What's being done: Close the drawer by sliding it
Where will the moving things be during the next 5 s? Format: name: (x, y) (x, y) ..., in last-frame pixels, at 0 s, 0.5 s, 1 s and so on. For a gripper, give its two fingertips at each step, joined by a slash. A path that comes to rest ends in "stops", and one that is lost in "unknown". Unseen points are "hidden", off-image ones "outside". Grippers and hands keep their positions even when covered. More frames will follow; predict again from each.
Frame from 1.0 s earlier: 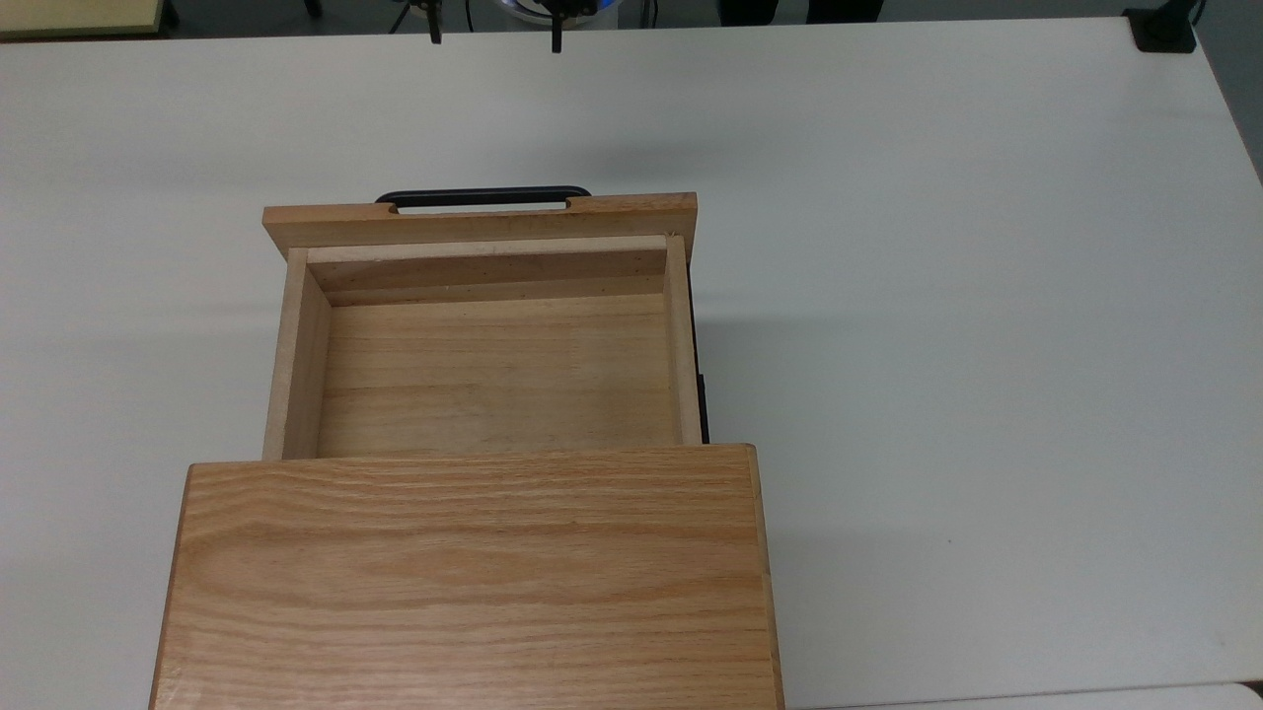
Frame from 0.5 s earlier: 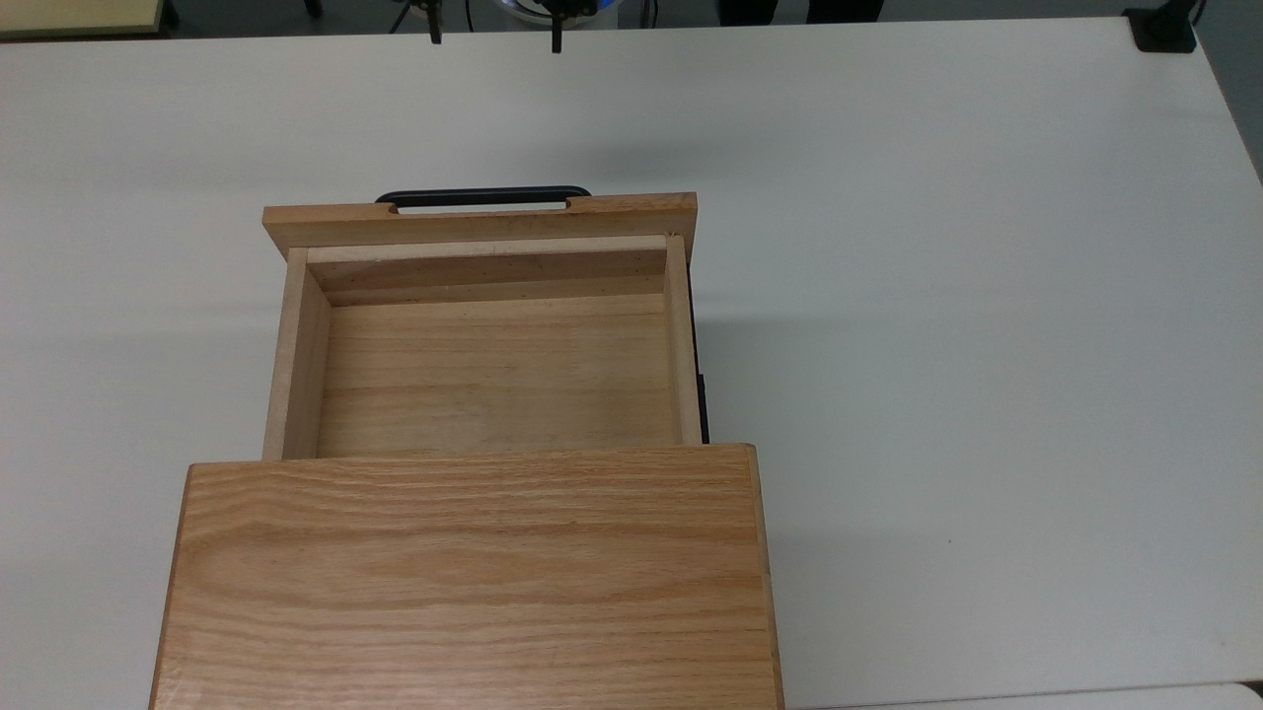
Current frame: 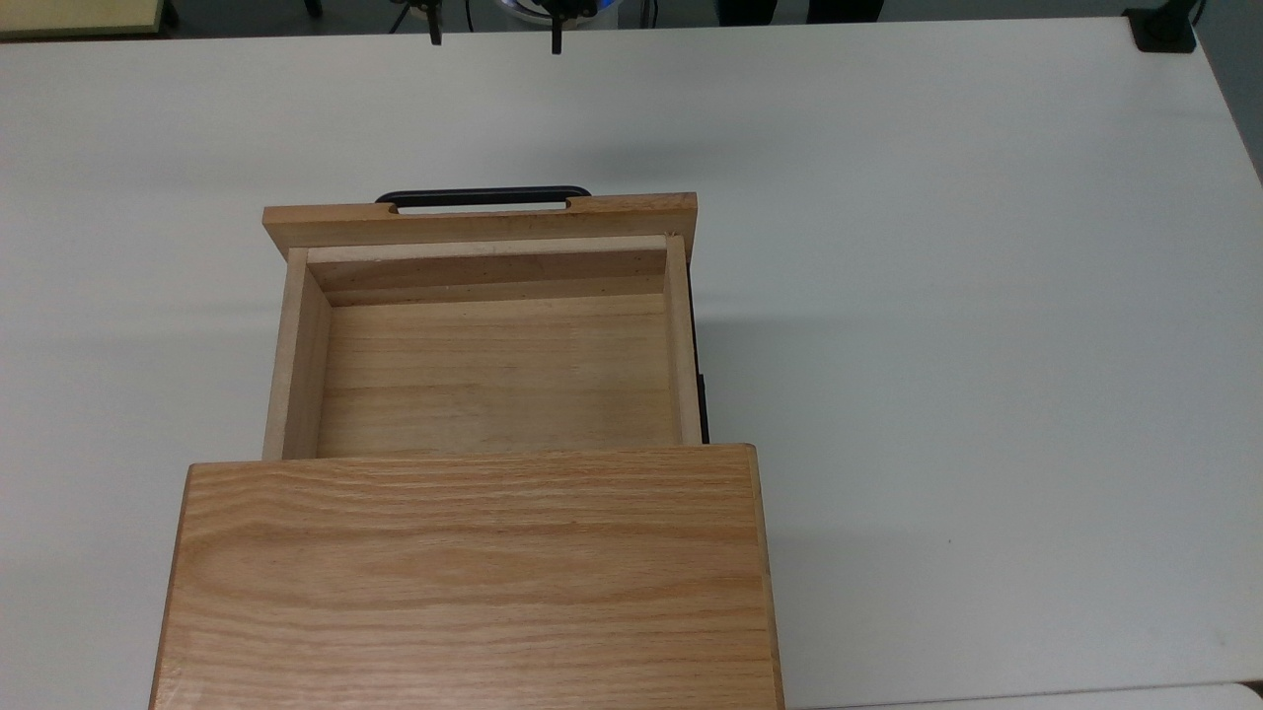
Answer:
wooden drawer with black handle: (485, 355) (485, 355) (485, 355) (485, 356) (485, 379) (482, 461) (479, 570) (478, 617) stops
gripper: (447, 43)/(557, 49) (485, 65)/(522, 67) (505, 97)/(509, 98) (498, 149)/(501, 149) (494, 237)/(498, 237) (470, 304)/(474, 304) (469, 406)/(473, 406) (463, 444)/(468, 444) (465, 432)/(470, 432) (469, 256)/(473, 256) (479, 81)/(484, 81)

